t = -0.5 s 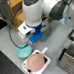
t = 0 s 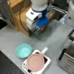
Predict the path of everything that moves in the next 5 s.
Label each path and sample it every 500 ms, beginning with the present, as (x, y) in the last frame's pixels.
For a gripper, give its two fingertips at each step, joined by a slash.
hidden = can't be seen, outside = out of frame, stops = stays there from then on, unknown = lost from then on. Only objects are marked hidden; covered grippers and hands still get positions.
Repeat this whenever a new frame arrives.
orange toy carrot: (42, 27) (41, 24) (41, 22) (40, 21) (40, 22) (39, 23) (39, 25) stops
gripper: (39, 26)/(42, 23) (40, 15)/(43, 13) (39, 16)/(41, 14) (37, 21)/(39, 19) (36, 23)/(39, 21) (35, 23)/(40, 19) (36, 22)/(41, 18) (38, 19)/(46, 15) (42, 18)/(52, 17) (47, 18)/(56, 19) (51, 19)/(60, 22)

